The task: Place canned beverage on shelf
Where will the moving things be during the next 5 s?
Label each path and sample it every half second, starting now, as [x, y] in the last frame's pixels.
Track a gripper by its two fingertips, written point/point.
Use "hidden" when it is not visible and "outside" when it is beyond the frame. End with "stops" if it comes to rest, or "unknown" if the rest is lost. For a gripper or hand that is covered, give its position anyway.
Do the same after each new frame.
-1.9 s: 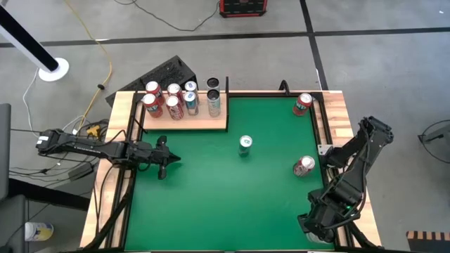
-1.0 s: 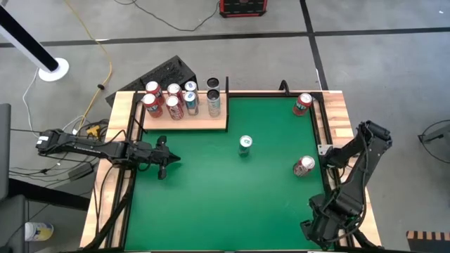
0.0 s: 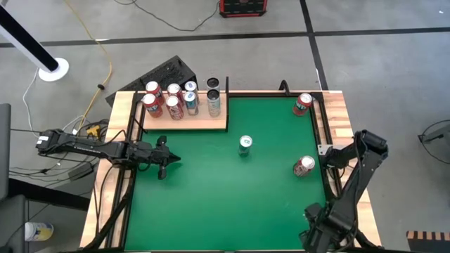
robot's right gripper: [320, 242]/[336, 235] [302, 229]/[315, 221] [239, 164]/[247, 153] [226, 129]/[229, 116] [231, 140]/[231, 128] [240, 166]/[237, 153] [243, 166]/[241, 152] [243, 169]/[241, 151] [243, 167]/[244, 148] [229, 168]/[231, 150] [228, 172]/[230, 155]

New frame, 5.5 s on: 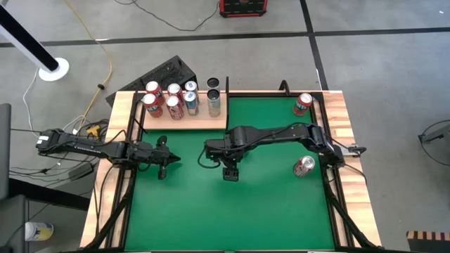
silver can with black lid: hidden hidden [209, 133] [211, 117] [214, 115] stops
robot's right gripper: [229, 172]/[231, 155] [227, 164]/[227, 152] [214, 137]/[215, 125] [216, 121]/[217, 110] [219, 119]/[220, 107] [219, 119]/[221, 106] [218, 118]/[219, 105] stops

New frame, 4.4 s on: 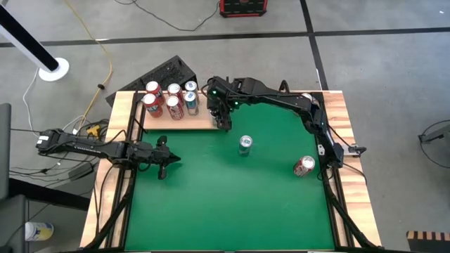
robot's right gripper: [215, 119]/[217, 106] [215, 119]/[217, 106] [214, 120]/[216, 104] [214, 117]/[216, 101] [225, 124]/[225, 113] [224, 116]/[224, 116] [224, 115]/[224, 115] [221, 114]/[221, 114] [235, 139]/[235, 139] [242, 147]/[242, 146] [243, 146]/[245, 140]

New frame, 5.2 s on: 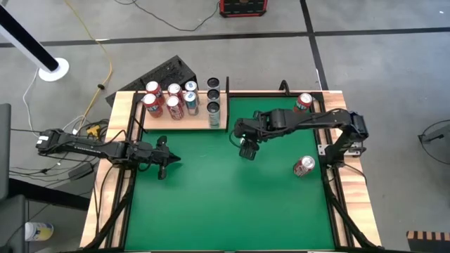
slim blue and silver can: [245, 145] [245, 145] hidden hidden hidden [195, 129] [192, 111] [194, 110] [192, 116] [194, 115] [201, 116]
robot's right gripper: [242, 144]/[247, 133] [241, 146]/[249, 130] [244, 154]/[250, 138] [244, 152]/[248, 138] [229, 148]/[232, 136] [201, 132]/[203, 120] [196, 113]/[199, 102] [198, 112]/[200, 102] [194, 117]/[195, 106] stops

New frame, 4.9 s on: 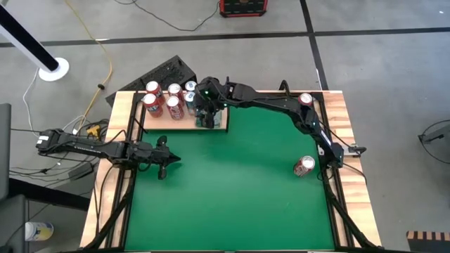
robot's left gripper: [181, 159]/[181, 159] [181, 159]/[181, 159] [181, 159]/[181, 159] [181, 159]/[181, 159] [181, 159]/[181, 159] [182, 155]/[182, 155] [182, 144]/[182, 144] [178, 129]/[178, 129] [190, 125]/[190, 125] [205, 119]/[205, 119] [207, 119]/[207, 119]
robot's right gripper: [195, 117]/[197, 104] [195, 117]/[197, 105] [195, 119]/[196, 107] [202, 147]/[202, 133] [240, 166]/[239, 152] [256, 163]/[255, 151] [253, 149]/[253, 136] [250, 152]/[251, 139] [250, 138]/[251, 124] stops

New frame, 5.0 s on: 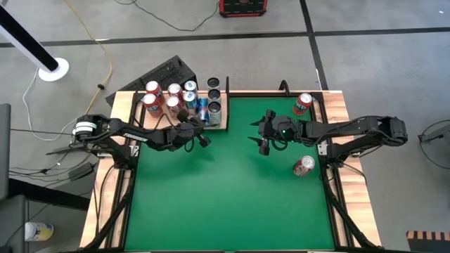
slim blue and silver can: [203, 112] [203, 112] [202, 113] [195, 118] [190, 124] hidden [170, 179] [175, 176] [180, 173] [186, 166] [191, 157]
robot's left gripper: [207, 119]/[207, 119] [206, 113]/[206, 113] [205, 115]/[205, 115] [206, 139]/[206, 139] [193, 134]/[193, 134] [204, 145]/[205, 157] [190, 160]/[187, 174] [170, 189]/[163, 201] [173, 181]/[170, 190] [195, 126]/[200, 134] [195, 122]/[198, 130]

